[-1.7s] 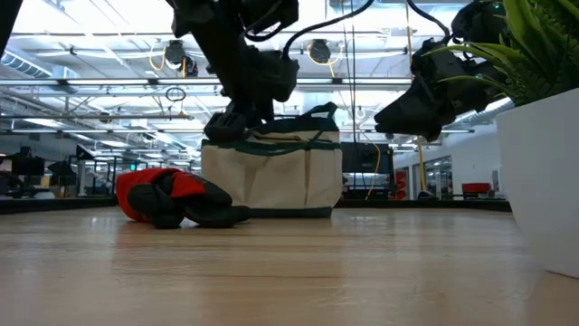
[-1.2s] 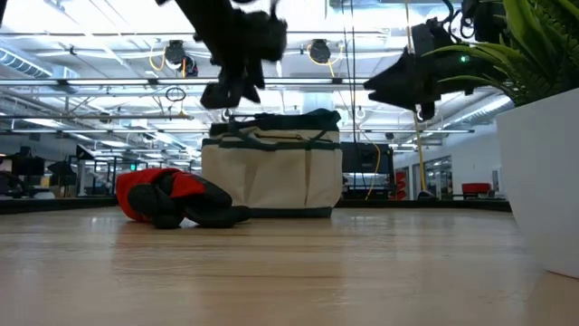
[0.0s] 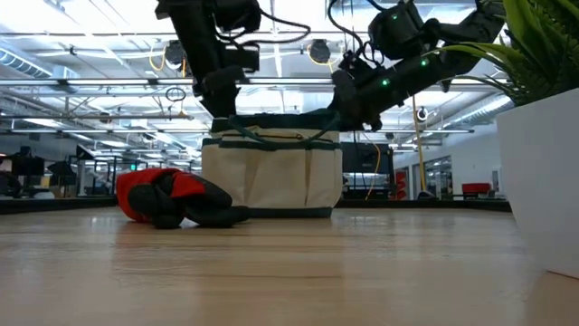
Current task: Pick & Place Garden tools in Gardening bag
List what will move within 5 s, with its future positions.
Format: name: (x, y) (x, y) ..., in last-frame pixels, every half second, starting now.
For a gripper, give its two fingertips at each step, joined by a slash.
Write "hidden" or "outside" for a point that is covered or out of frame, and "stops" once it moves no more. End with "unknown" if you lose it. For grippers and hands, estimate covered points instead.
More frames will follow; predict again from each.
beige gardening bag with green trim: (271, 166) (266, 165) (261, 165) stops
robot's left gripper: (232, 133)/(235, 134) (224, 139)/(227, 141) (223, 135)/(226, 138) (224, 137)/(227, 140) (224, 137)/(224, 137) (232, 130)/(232, 130) (232, 129)/(232, 129) (232, 108)/(230, 114) (193, 108)/(182, 111) (167, 141)/(148, 147) (168, 174)/(147, 182)
robot's right gripper: (314, 127)/(320, 130) (311, 126)/(316, 130) (307, 116)/(312, 121) (309, 122)/(313, 127) (307, 117)/(310, 122) (308, 119)/(311, 124) (309, 121)/(312, 126) (312, 124)/(314, 128) (303, 102)/(306, 106) (300, 95)/(303, 100) (296, 84)/(299, 92)

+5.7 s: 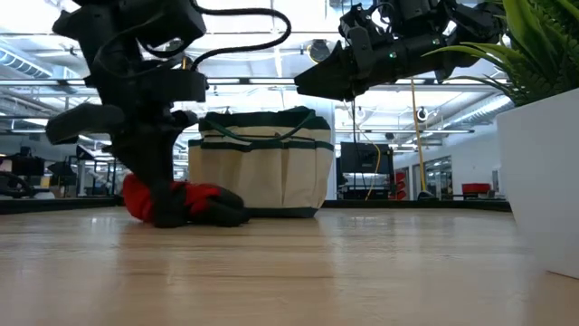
red and black gardening glove: (183, 201) (227, 139) (240, 76) (263, 61) (269, 82) (268, 96) (268, 110) (266, 109) (266, 110) (258, 120) (253, 124)
robot's left gripper: (171, 194)/(169, 194) (204, 115)/(203, 115) (223, 51)/(222, 51) (248, 54)/(248, 54) (264, 77)/(264, 77) (255, 119)/(255, 119) (261, 109)/(261, 109) (256, 105)/(256, 105) (256, 104)/(257, 104) (239, 122)/(239, 122) (222, 141)/(221, 141)
robot's right gripper: (296, 83)/(299, 91) (297, 89)/(300, 97) (312, 114)/(307, 110) (311, 114)/(305, 108) (310, 117)/(306, 112) (309, 118)/(309, 118) (308, 116)/(308, 115) (307, 113)/(304, 107) (311, 132)/(308, 125) (307, 123)/(307, 122) (306, 114)/(306, 114)

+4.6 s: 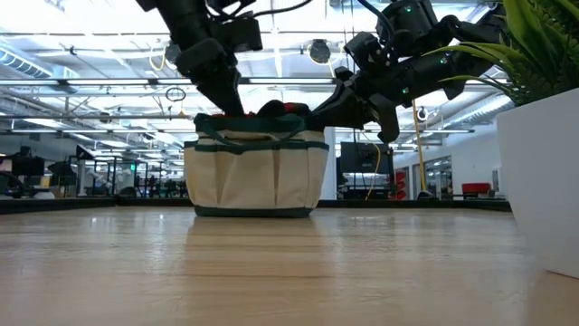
red and black gardening glove: (257, 122) (252, 125) (253, 125) (256, 124) (257, 126) (261, 130) (257, 130) (254, 128) (261, 131) (269, 130) (269, 128)
beige gardening bag with green trim: (256, 166) (260, 162) (263, 162) (265, 162) (265, 163) (270, 165) (268, 164) (265, 163) (273, 164) (280, 161) (280, 159)
robot's left gripper: (235, 128)/(235, 128) (223, 142)/(223, 142) (231, 143)/(231, 143) (256, 93)/(254, 95) (279, 116)/(277, 118) (273, 165)/(273, 166) (270, 106)/(269, 106) (242, 113)/(241, 113) (273, 137)/(273, 137) (273, 138)/(273, 139) (272, 118)/(270, 120)
robot's right gripper: (307, 122)/(307, 122) (304, 110)/(304, 110) (304, 109)/(304, 109) (305, 114)/(305, 114) (305, 113)/(305, 113) (306, 115)/(306, 115) (306, 115)/(306, 115) (311, 120)/(311, 120) (308, 110)/(308, 110) (307, 106)/(307, 106) (306, 102)/(306, 102)

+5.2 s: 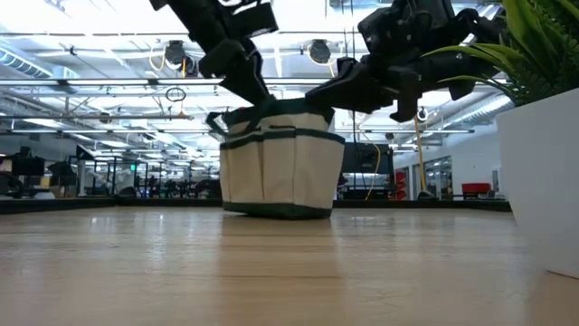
robot's left gripper: (273, 108)/(270, 110) (249, 91)/(246, 95) (224, 50)/(223, 50) (200, 20)/(200, 19) (159, 10)/(157, 6) (136, 46)/(135, 41) (130, 52)/(127, 46) (141, 53)/(135, 47) (146, 71)/(141, 65) (146, 84)/(141, 77) (146, 85)/(141, 78)
robot's right gripper: (307, 100)/(307, 100) (311, 93)/(306, 90) (331, 49)/(331, 51) (374, 29)/(374, 29) (406, 28)/(406, 28) (413, 29)/(413, 29) (419, 38)/(419, 38) (435, 49)/(435, 49) (440, 59)/(440, 59) (443, 63)/(443, 63) (446, 94)/(446, 95)

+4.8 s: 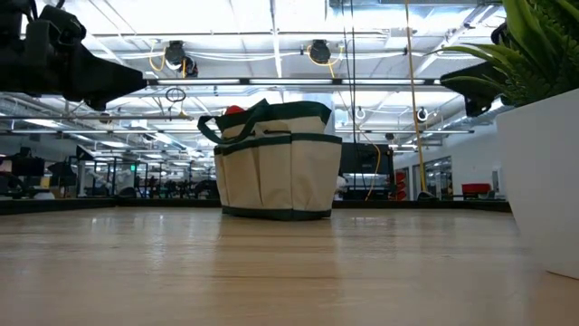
robot's right gripper: (444, 81)/(444, 81) (451, 112)/(450, 113) (460, 109)/(460, 109) (462, 114)/(461, 114) (451, 70)/(451, 71) (451, 68)/(451, 68) (451, 68)/(451, 68) (451, 68)/(451, 68) (456, 108)/(456, 109) (455, 107)/(454, 107) (451, 88)/(450, 88)

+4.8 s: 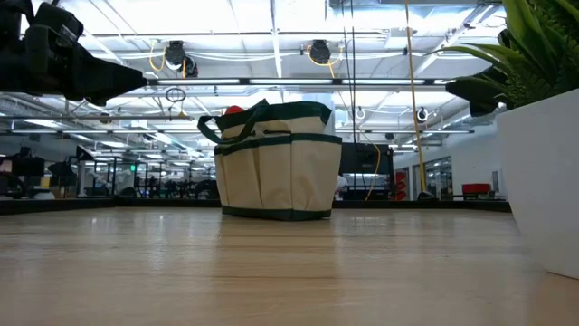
robot's right gripper: (451, 91)/(451, 91) (450, 87)/(450, 87) (462, 89)/(462, 90) (465, 94)/(464, 94) stops

